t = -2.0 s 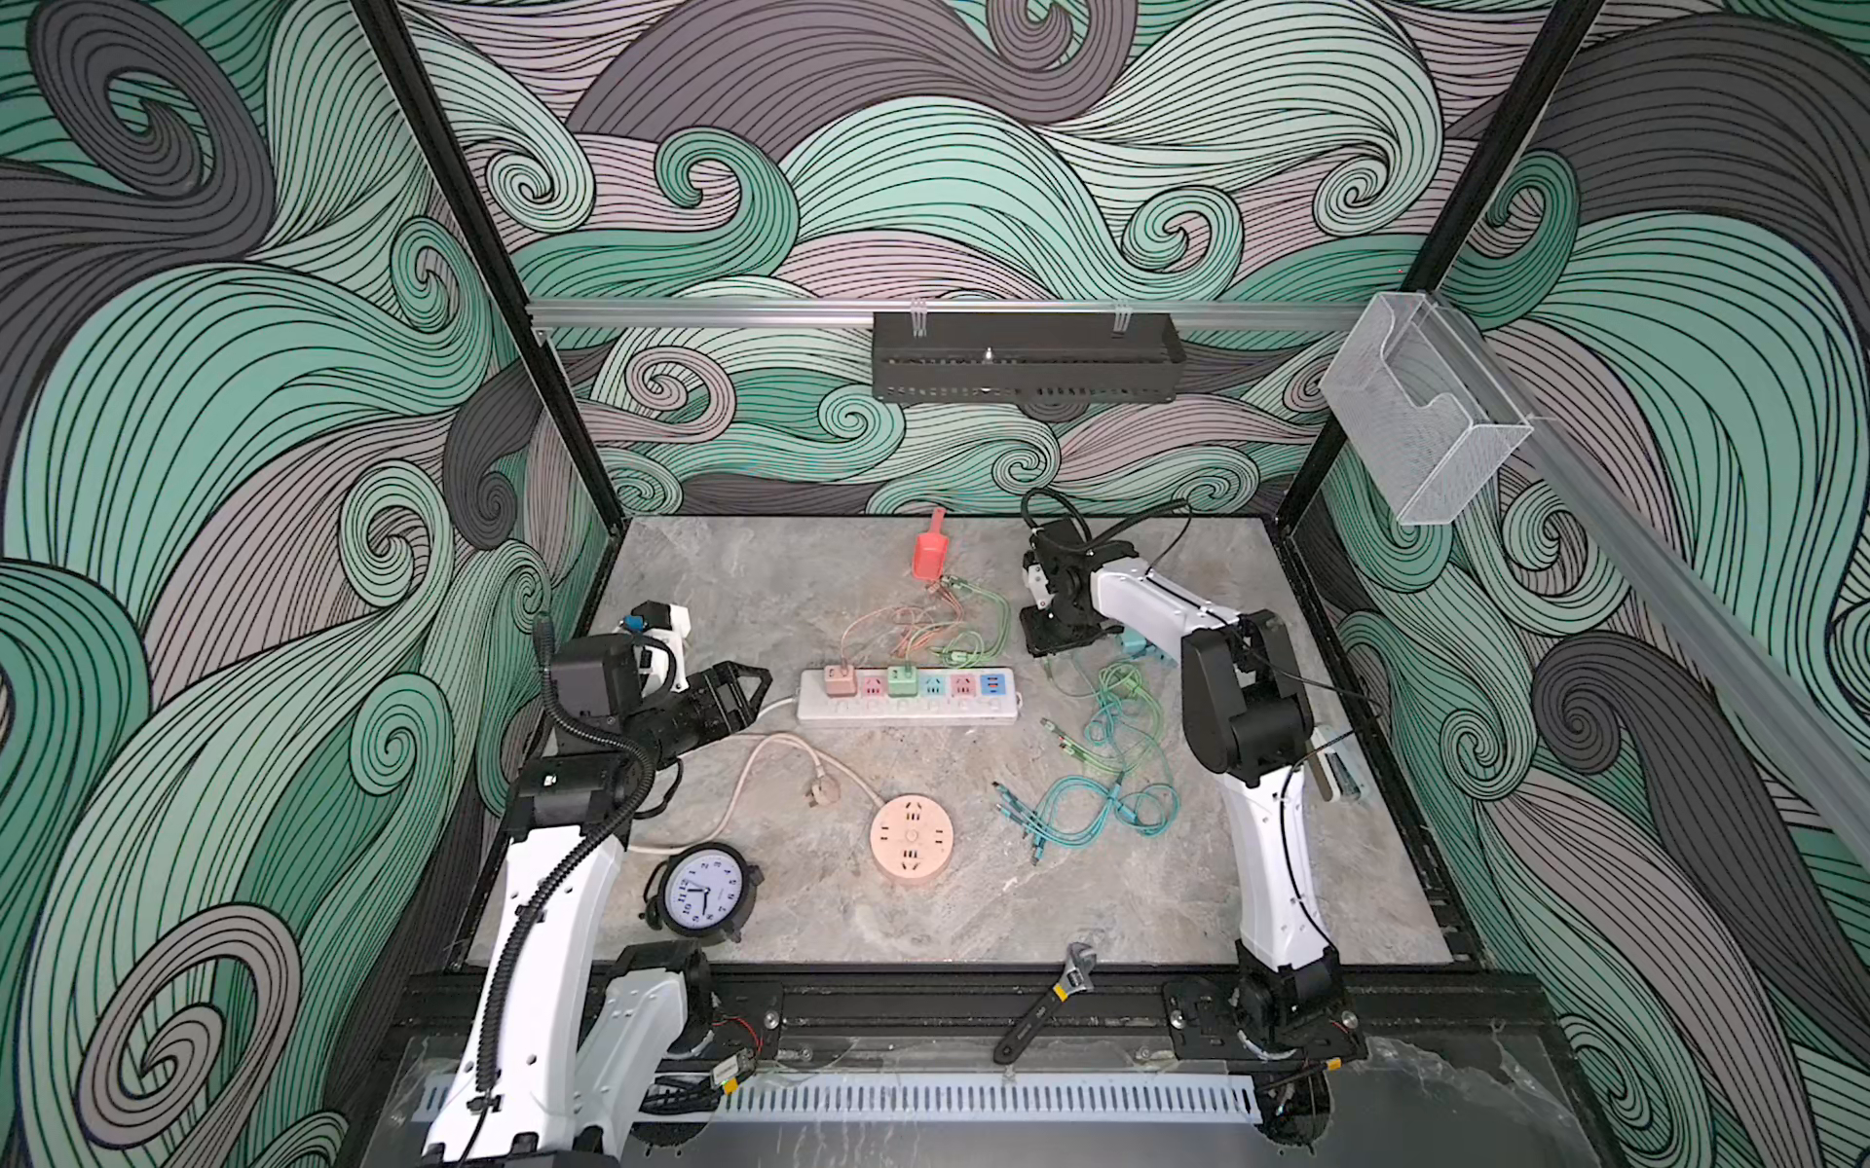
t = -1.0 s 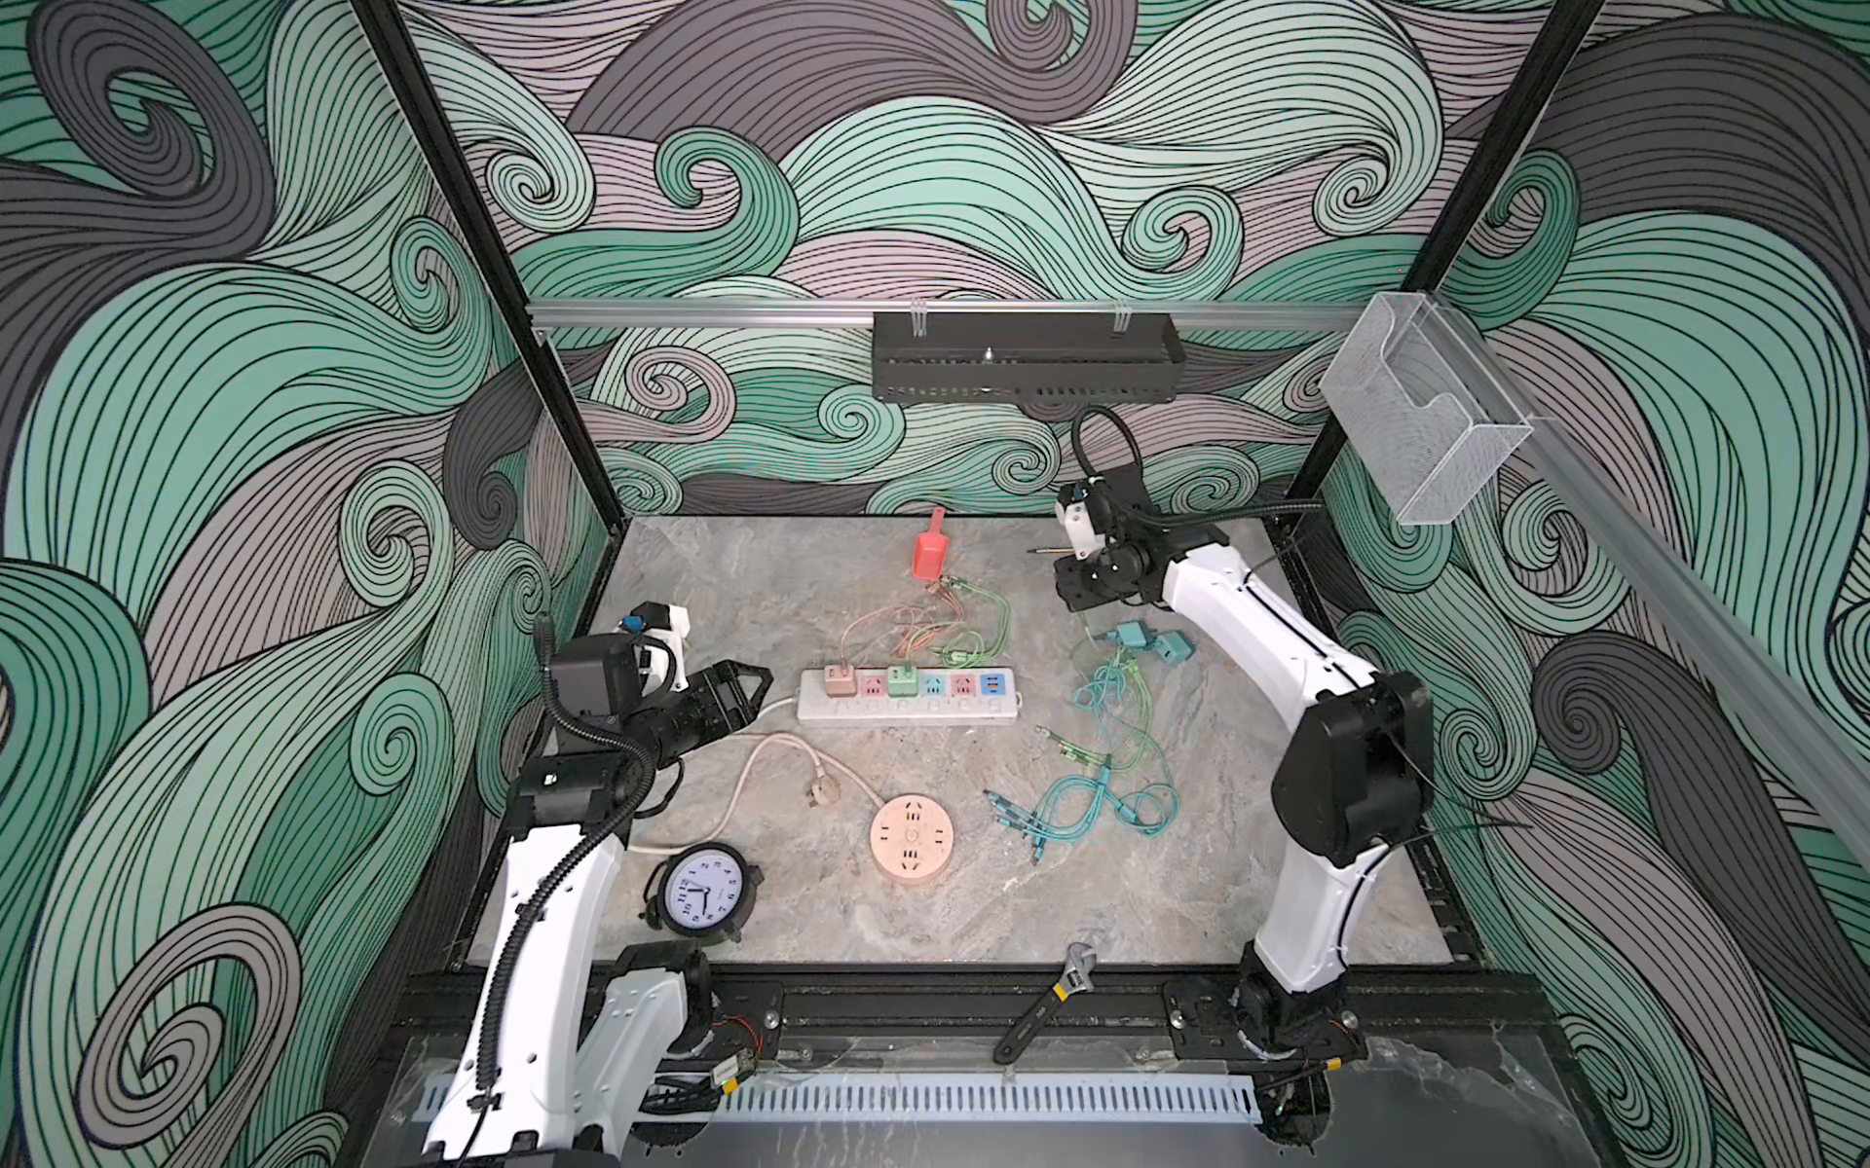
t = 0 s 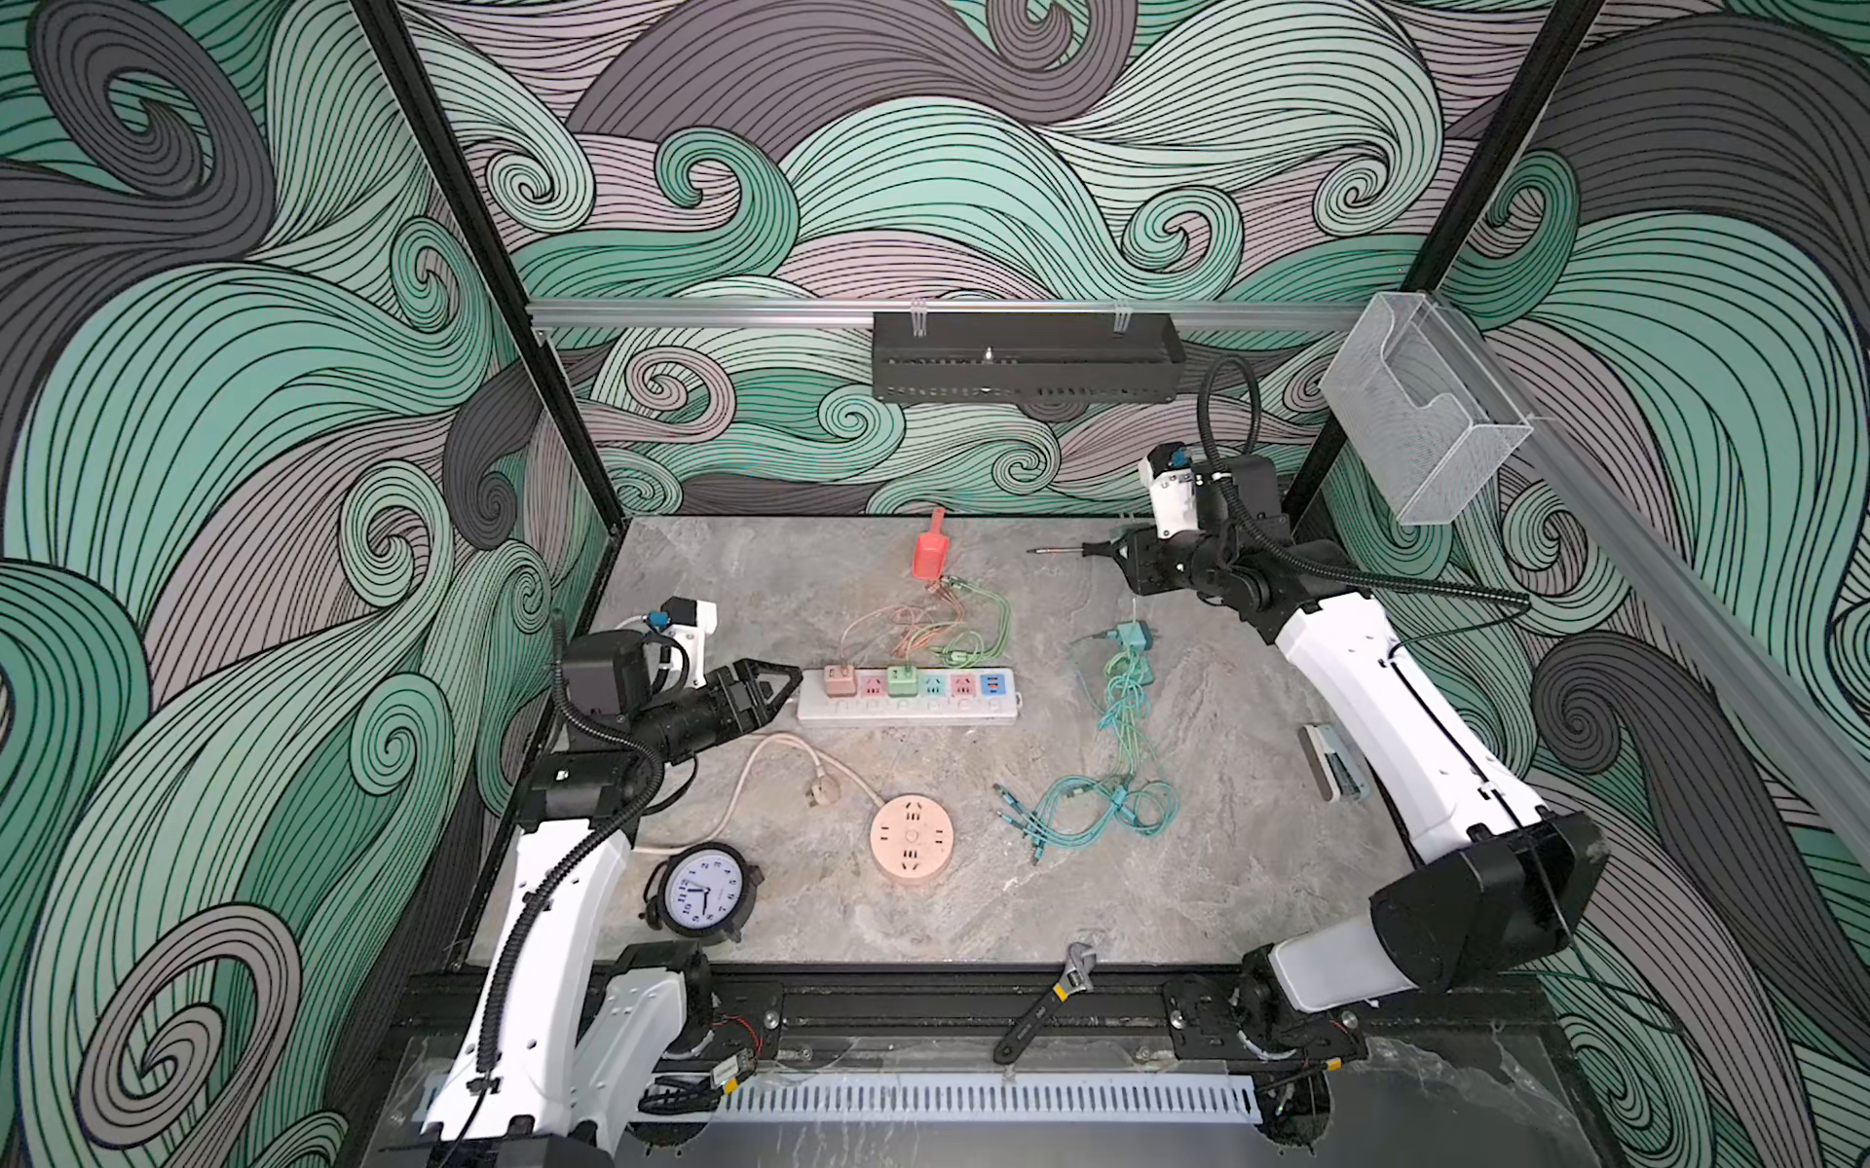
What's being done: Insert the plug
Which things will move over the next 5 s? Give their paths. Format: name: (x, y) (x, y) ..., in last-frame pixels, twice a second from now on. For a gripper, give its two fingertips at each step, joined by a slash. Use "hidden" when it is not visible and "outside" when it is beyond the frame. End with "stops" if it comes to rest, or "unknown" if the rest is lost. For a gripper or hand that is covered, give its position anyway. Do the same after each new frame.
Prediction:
light green plug: hidden hidden (1149, 540) (1162, 544) (1162, 550) (1161, 550) (1189, 509) (1245, 470) (1297, 447) (1276, 488) (1188, 557)
teal plug: (1131, 672) (1126, 672) (1125, 672) (1131, 675) (1142, 688) (1153, 704) (1141, 710) (1134, 710) stops
robot's left gripper: (773, 688)/(802, 675) (902, 711)/(932, 714) (1044, 725)/(1076, 739) (1101, 724)/(1126, 739) (1129, 722)/(1132, 724) (1147, 723)/(1150, 724) (1134, 753)/(1135, 755) (1112, 741)/(1114, 742) (1075, 740)/(1076, 741) (1037, 734)/(1055, 739) (1012, 677)/(1050, 691)
robot's right gripper: (1116, 549)/(1146, 544) (1125, 539)/(1155, 535) (1136, 538)/(1167, 536) (1150, 544)/(1181, 542) (1160, 552)/(1191, 552) (1137, 558)/(1163, 560) (1168, 503)/(1194, 507) (1221, 469)/(1253, 473) (1272, 454)/(1311, 456) (1256, 495)/(1293, 495) (1159, 571)/(1188, 564)

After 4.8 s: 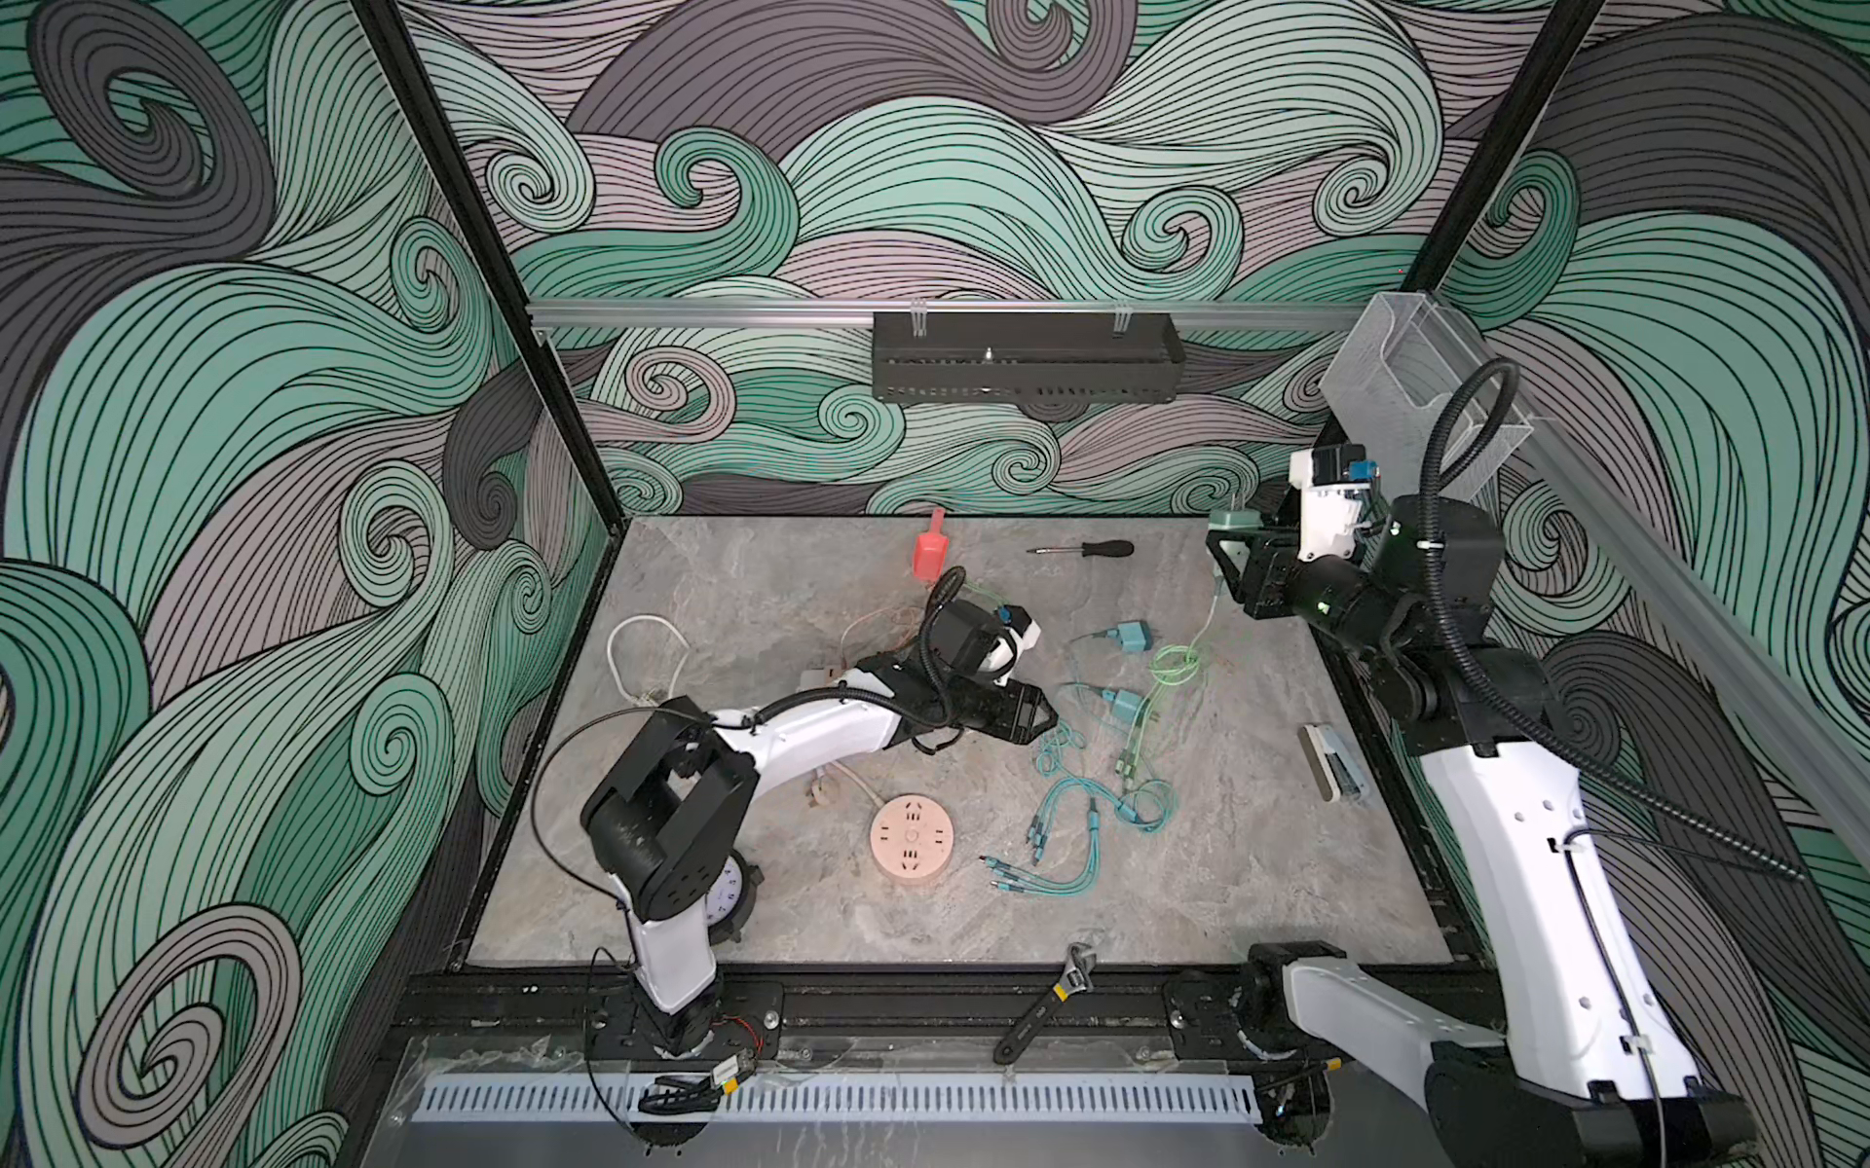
light green plug: (1233, 526) (1120, 605) (1028, 673) (976, 715) (964, 724) (961, 727) (961, 727) (961, 718) (972, 668) (985, 639) (998, 629)
robot's left gripper: (1025, 711)/(1057, 721) (940, 650)/(992, 667) (929, 699)/(973, 722) (938, 720)/(975, 740) (939, 723)/(969, 735) (947, 731)/(966, 738) (949, 734)/(963, 736) (943, 717)/(956, 719) (958, 666)/(969, 669) (971, 639)/(980, 640) (992, 633)/(998, 635)
robot's right gripper: (1210, 536)/(1242, 534) (1100, 623)/(1124, 608) (1014, 703)/(1029, 676) (972, 746)/(983, 714) (957, 757)/(967, 722) (953, 756)/(962, 720) (954, 755)/(966, 715) (997, 755)/(1030, 701) (1002, 767)/(1024, 737) (1005, 700)/(1018, 681) (1015, 660)/(1019, 650)

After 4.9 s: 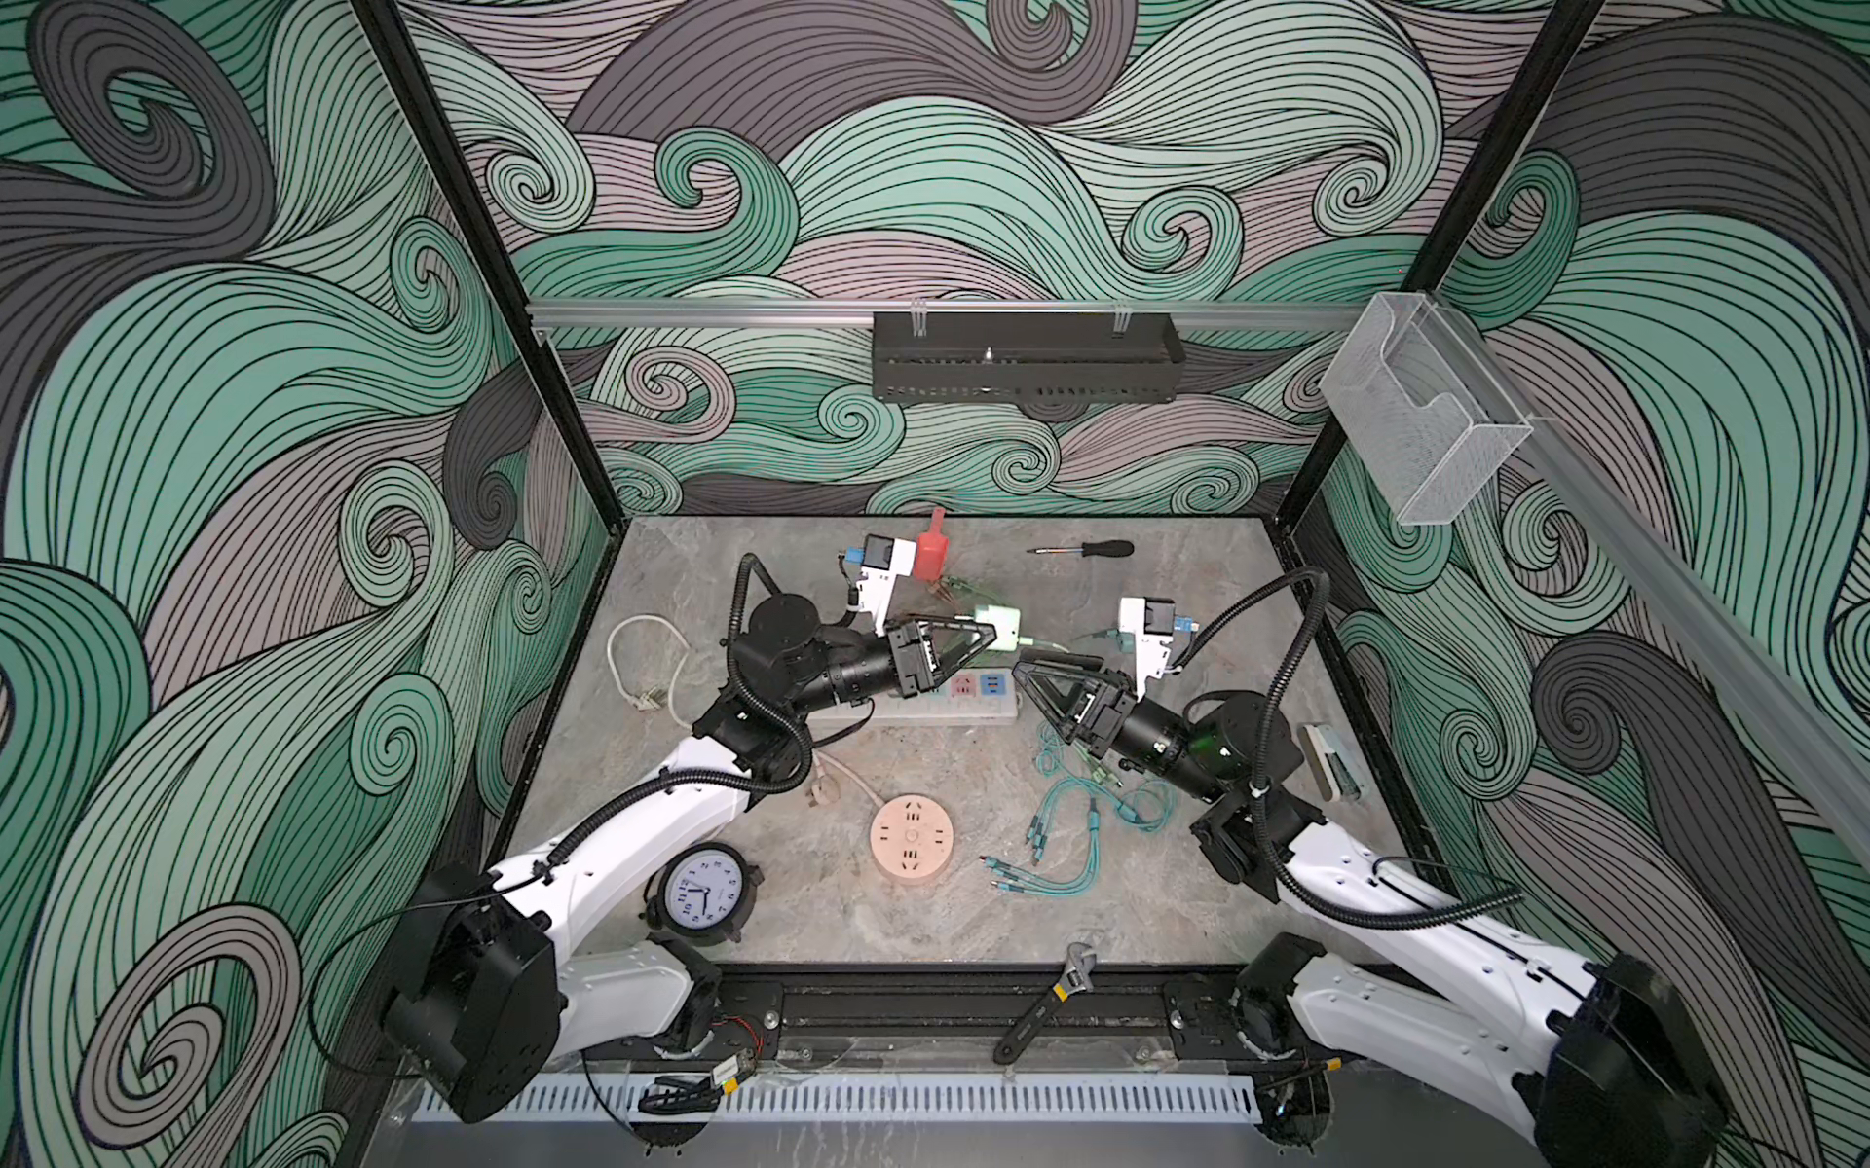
light green plug: (996, 628) (1004, 631) (1011, 635) (1016, 638) (1017, 648) (1022, 641) (1031, 619) (1032, 599) (1008, 543) (994, 555) (991, 608)
robot's left gripper: (987, 631)/(994, 632) (1005, 640)/(1011, 644) (1007, 642)/(1012, 647) (1011, 646)/(1016, 651) (1007, 653)/(1013, 658) (993, 665)/(1007, 673) (920, 682)/(946, 689) (823, 704)/(862, 703) (789, 720)/(830, 713) (769, 726)/(808, 710) (770, 725)/(804, 705)
robot's right gripper: (1015, 666)/(1021, 655) (1021, 644)/(1019, 638) (1023, 642)/(1018, 636) (1021, 641)/(1017, 637) (1021, 648)/(1019, 644) (1028, 646)/(1029, 643) (1036, 615)/(1043, 609) (1031, 606)/(1042, 596) (1005, 543)/(1016, 533) (979, 558)/(987, 547) (985, 631)/(990, 619)

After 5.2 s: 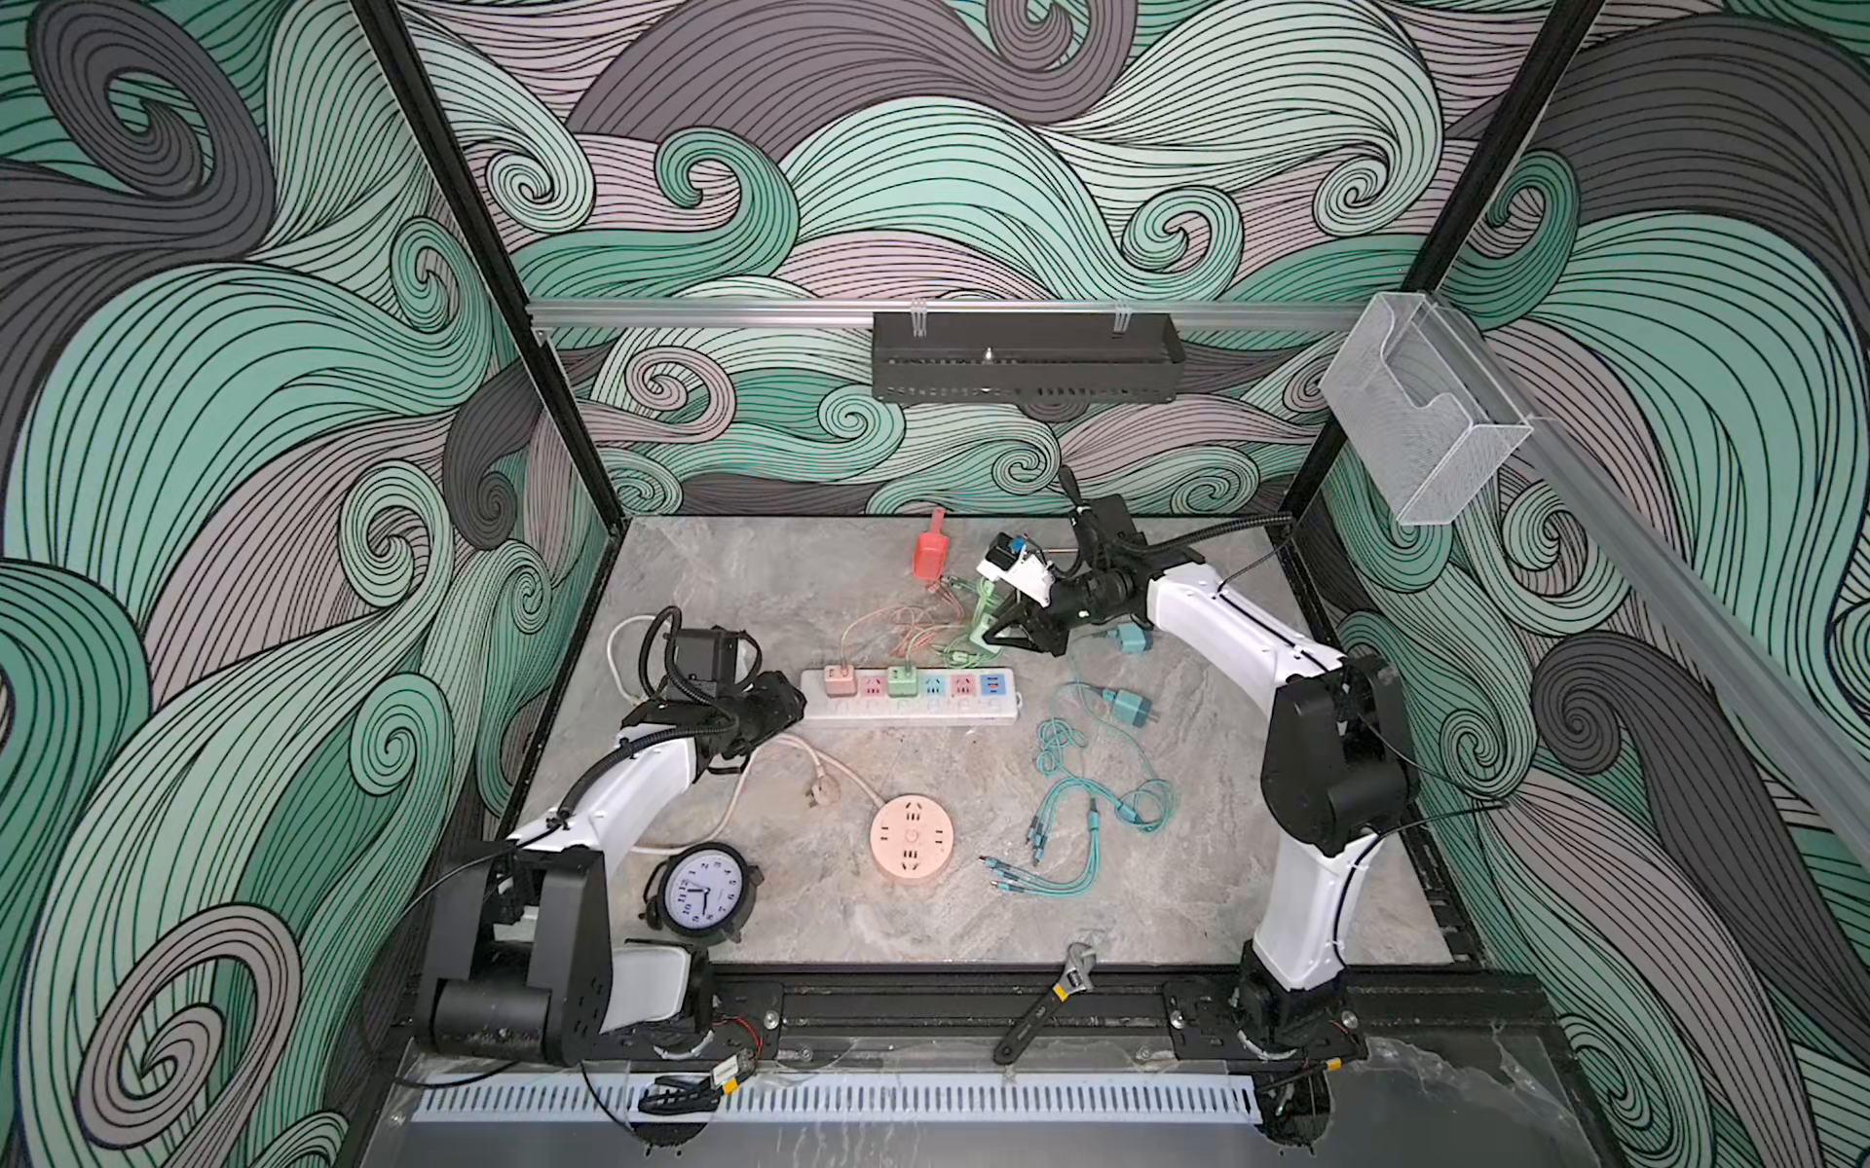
light green plug: (991, 619) (982, 642) (970, 657) (968, 661) (966, 665) stops
robot's right gripper: (987, 637)/(991, 624) (978, 663)/(980, 648) (970, 672)/(971, 657) (966, 681)/(966, 665) (962, 680)/(963, 665) (962, 680)/(962, 664) (962, 681)/(962, 665) (963, 682)/(963, 666) (965, 686)/(965, 671) (966, 688)/(966, 670) (983, 700)/(986, 674)

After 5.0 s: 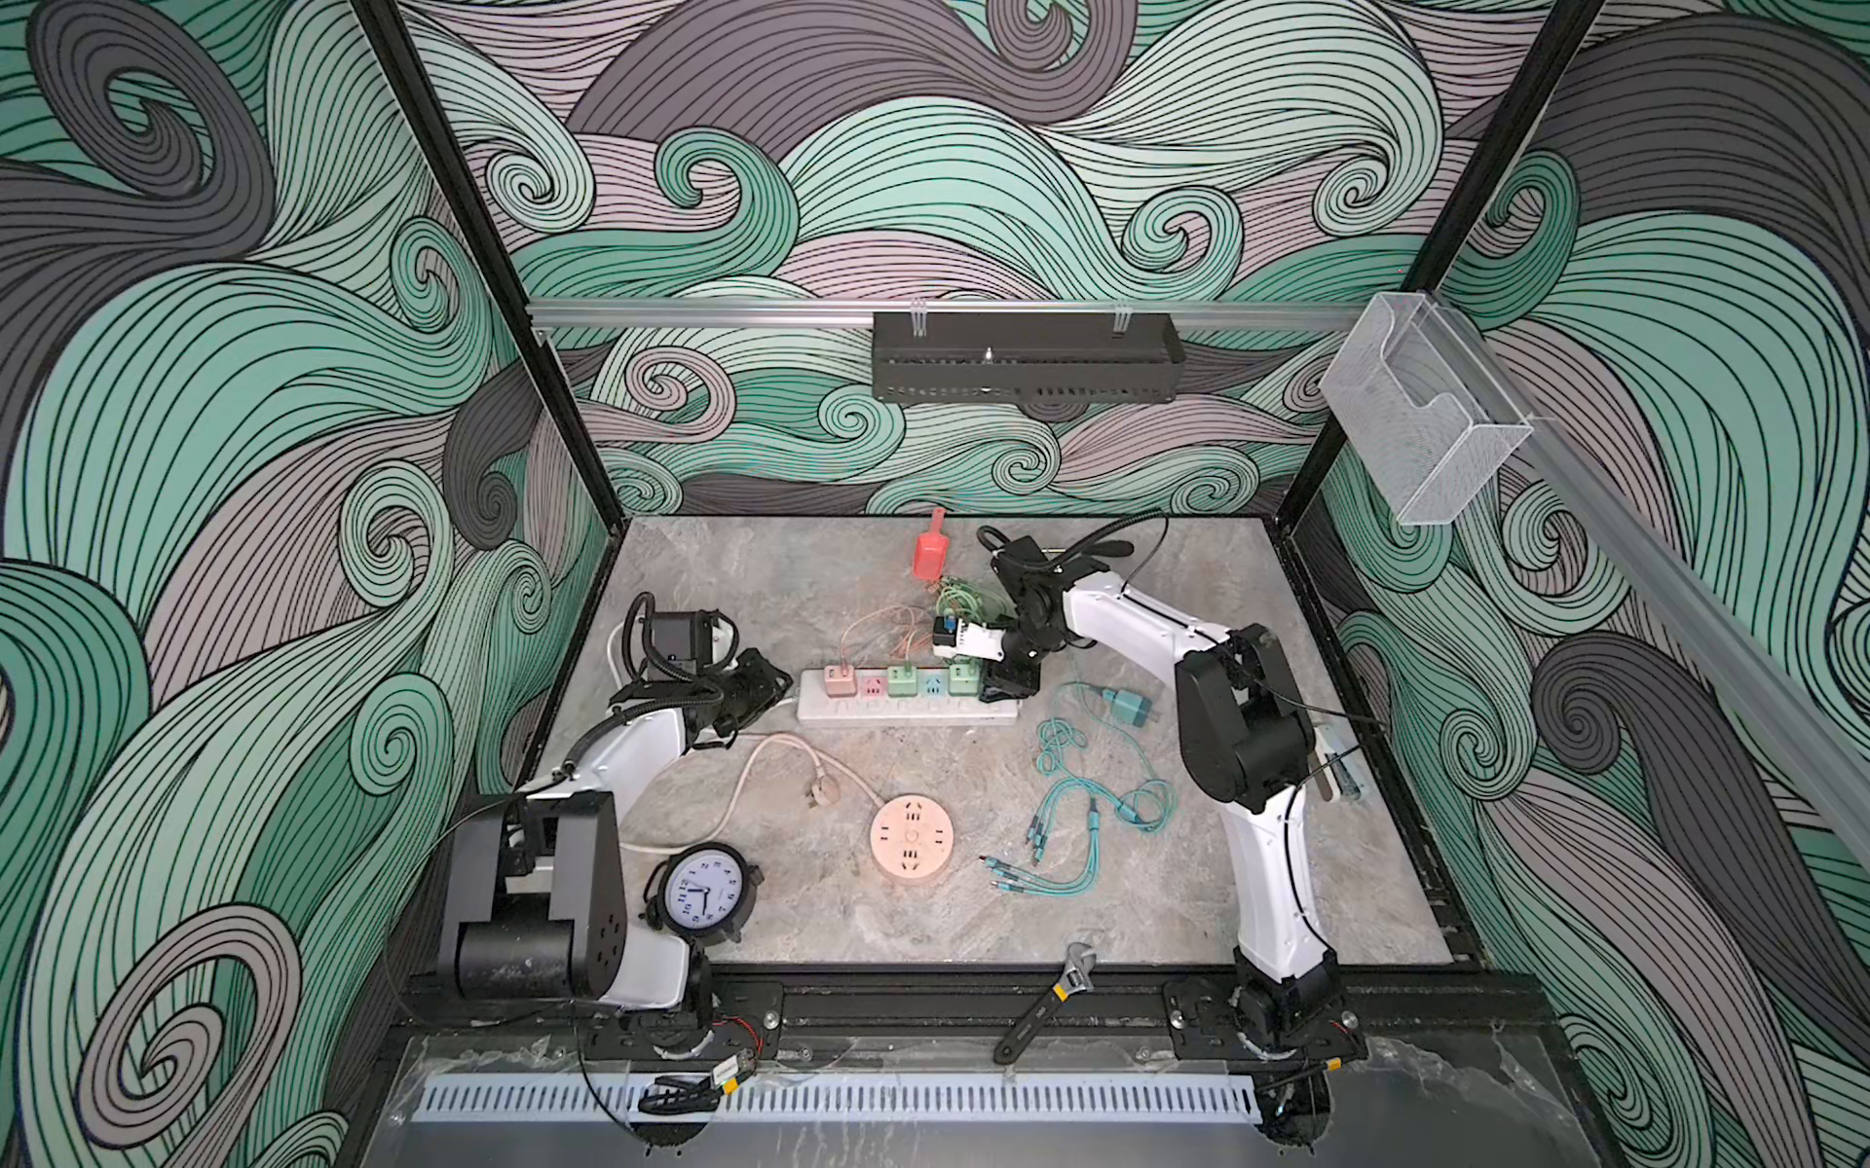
teal plug: (1128, 707) (1128, 707) (1128, 707) (1128, 707) (1128, 707) (1128, 707) (1128, 707) (1098, 704) (1085, 723) stops
robot's right gripper: (984, 700)/(986, 675) (983, 690)/(991, 644) (1008, 725)/(1027, 680) (1049, 706)/(1082, 677) (1101, 686)/(1143, 671) (1111, 696)/(1151, 686) (1115, 715)/(1140, 707) (1094, 712)/(1109, 710) (1076, 734)/(1093, 736) (1088, 726)/(1117, 729) (1094, 714)/(1123, 714)

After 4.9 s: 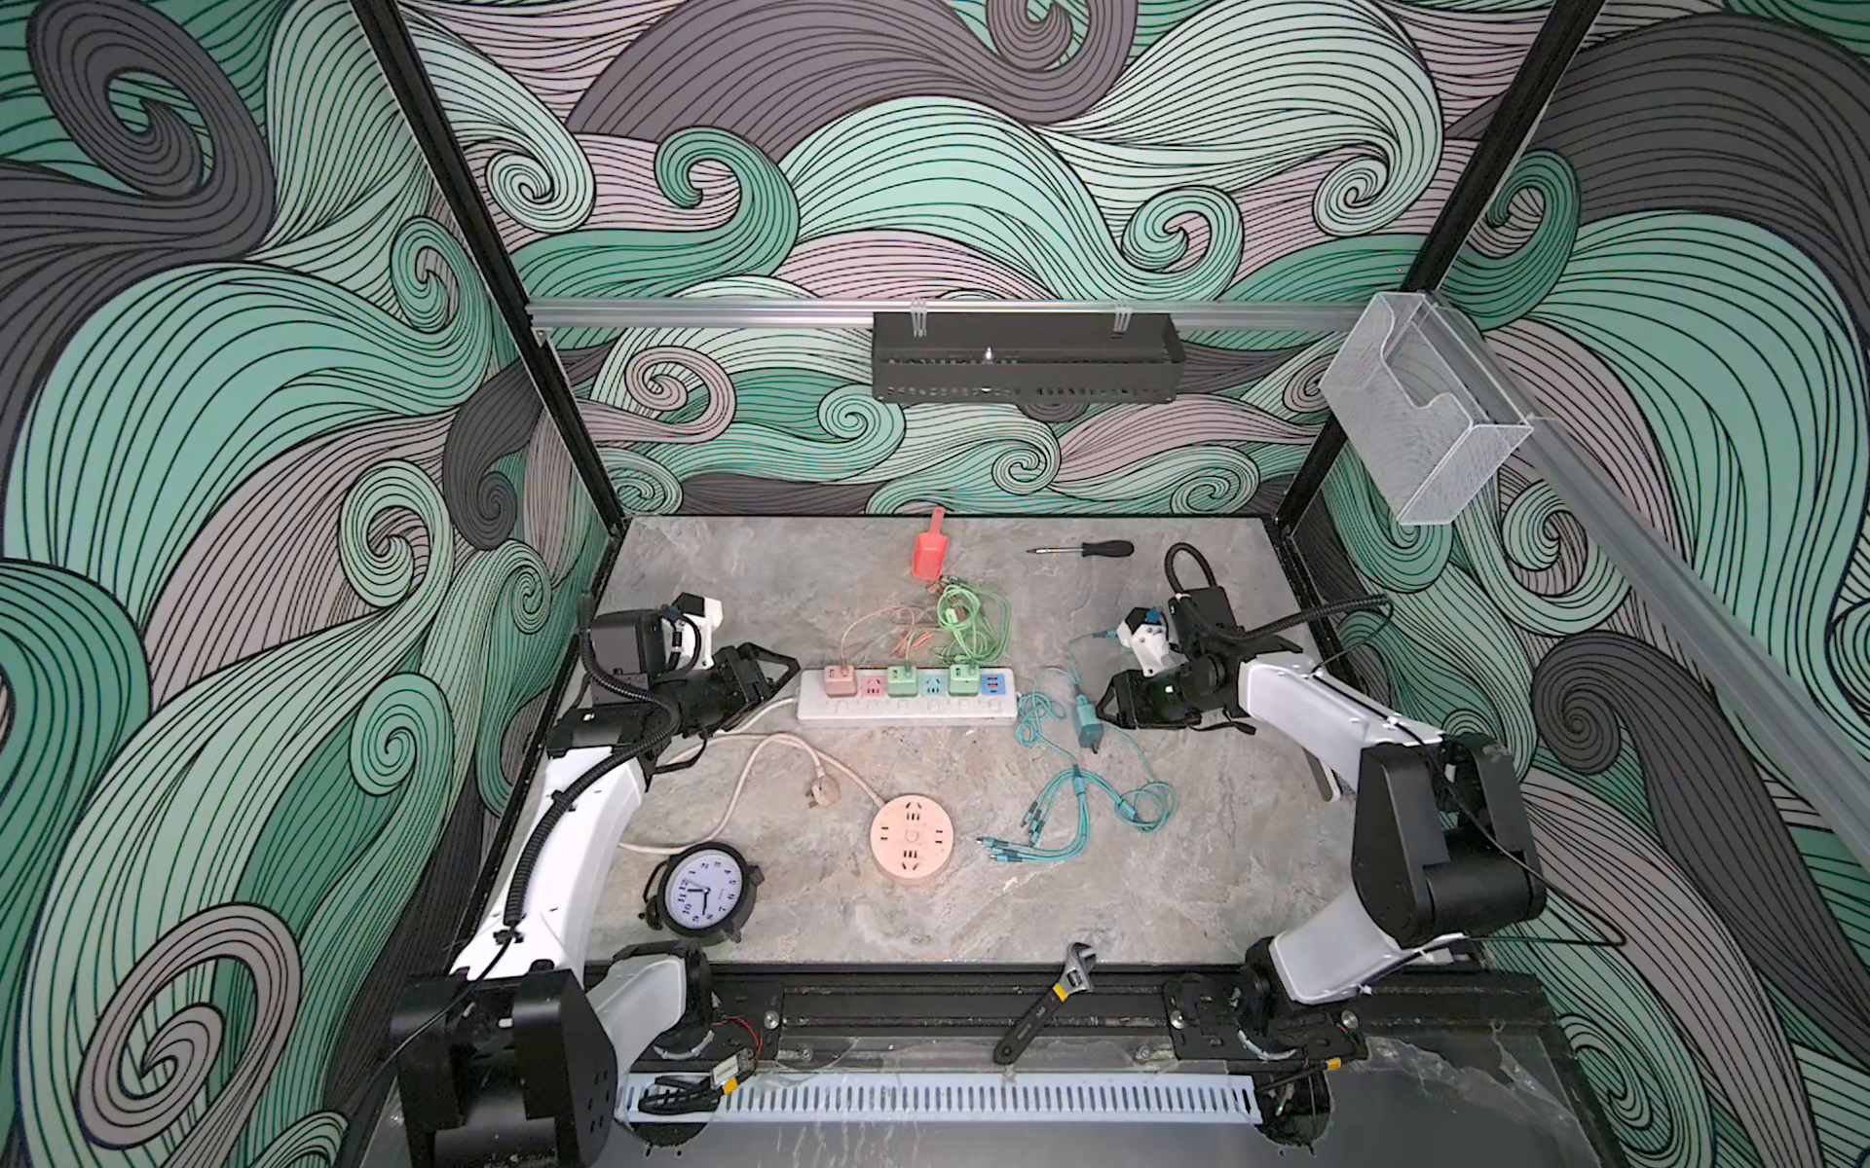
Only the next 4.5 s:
teal plug: (1090, 727) hidden hidden hidden hidden (1099, 710) (1099, 710) (1099, 705) (1099, 681) (1103, 653)
robot's right gripper: (1096, 713)/(1124, 714) (1075, 731)/(1098, 725) (1105, 713)/(1121, 704) (1108, 715)/(1122, 704) (1064, 724)/(1103, 702) (1095, 690)/(1138, 688) (1082, 710)/(1115, 711) (1084, 707)/(1114, 708) (1088, 701)/(1112, 702) (1088, 647)/(1109, 651)

